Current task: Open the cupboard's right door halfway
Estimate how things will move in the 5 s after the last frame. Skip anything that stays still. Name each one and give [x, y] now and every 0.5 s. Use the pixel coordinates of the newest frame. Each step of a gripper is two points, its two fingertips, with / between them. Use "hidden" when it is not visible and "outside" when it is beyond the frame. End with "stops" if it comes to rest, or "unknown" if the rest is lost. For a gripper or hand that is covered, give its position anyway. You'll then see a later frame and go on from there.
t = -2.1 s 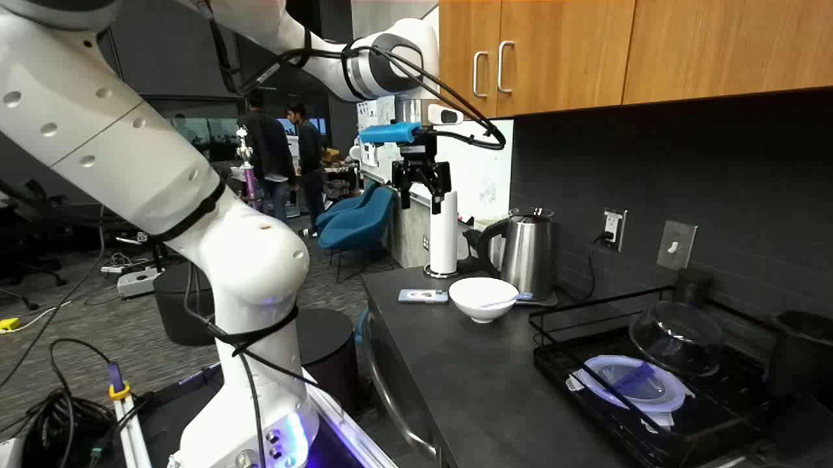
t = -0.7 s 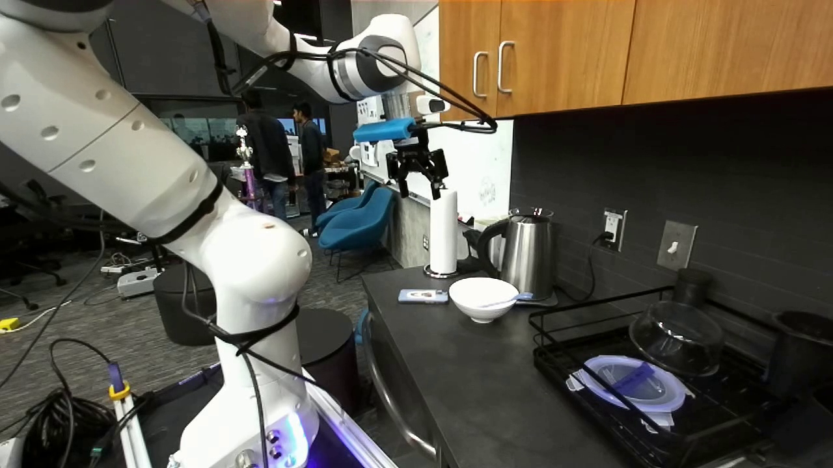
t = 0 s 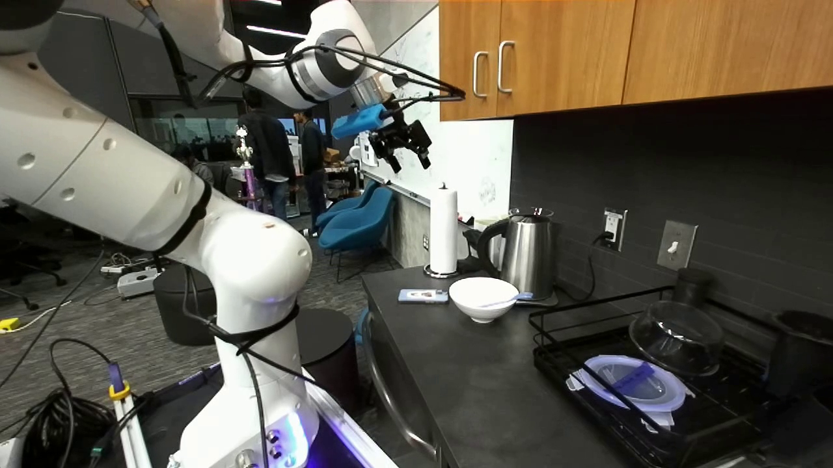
gripper: [427, 167]/[399, 171] [431, 133]/[407, 145] [474, 109]/[445, 136] [483, 107]/[451, 135] [498, 75]/[465, 108] [495, 46]/[459, 76] [497, 42]/[459, 67] [487, 87]/[449, 104] [467, 94]/[432, 109] [487, 56]/[451, 77] [504, 53]/[466, 73]

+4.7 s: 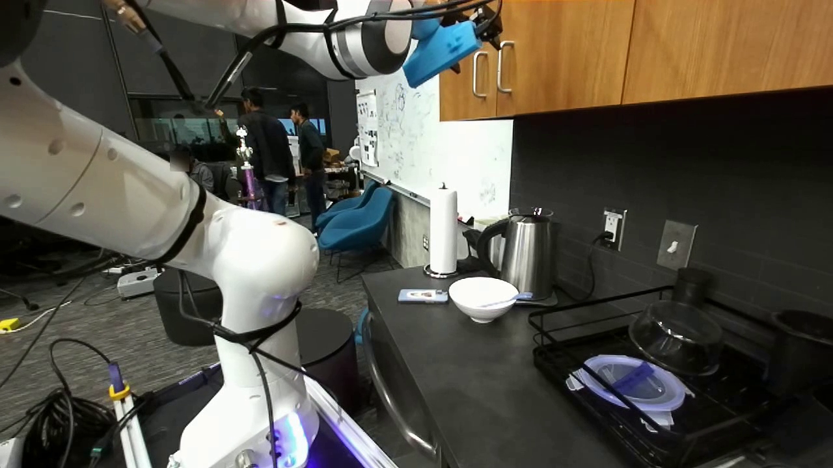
gripper: [498, 47]/[461, 69] [516, 59]/[477, 78] [525, 59]/[485, 79] [501, 62]/[464, 82] [515, 51]/[478, 73] [531, 63]/[492, 84] [513, 66]/[476, 87] [532, 78]/[492, 99] [518, 62]/[481, 86] [501, 38]/[467, 66] [498, 59]/[464, 82]

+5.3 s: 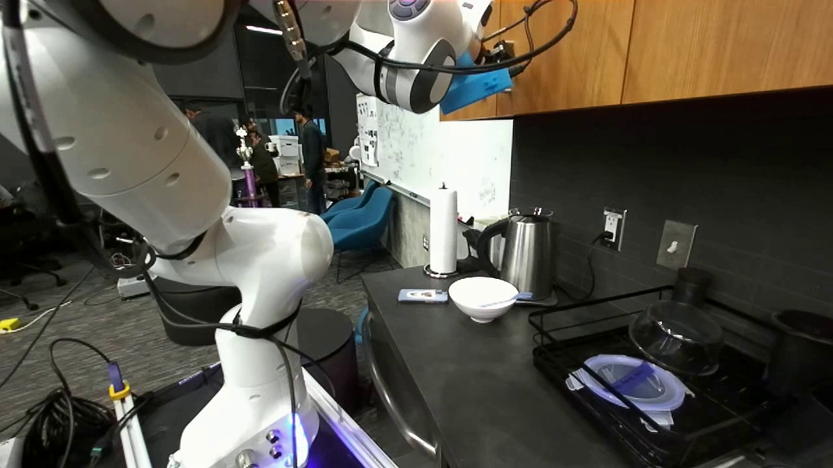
wooden cupboard door with metal handle: [564, 55] [564, 55] [564, 55] [564, 55] [563, 55] [558, 55] [551, 55] [546, 55] [542, 55] stops
gripper: [504, 72]/[468, 89] [506, 85]/[480, 94] [504, 86]/[498, 88] [503, 86]/[497, 88] [497, 86]/[492, 87] [494, 85]/[488, 87] [488, 85]/[482, 87] [481, 86]/[475, 88] [474, 85]/[468, 88] [469, 85]/[464, 87] [464, 84]/[459, 86]

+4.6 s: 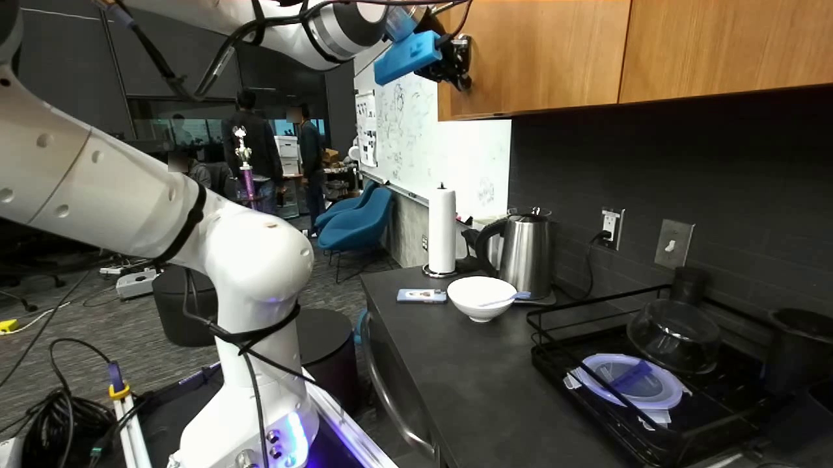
wooden cupboard door with metal handle: [539, 55] [535, 55] [530, 55] [527, 55] [523, 55] [520, 55] stops
gripper: [468, 85]/[463, 87] [463, 84]/[458, 86] [455, 83]/[449, 85] [450, 82]/[445, 84] [445, 81]/[440, 82] [441, 79]/[435, 80] [438, 76]/[432, 77] stops

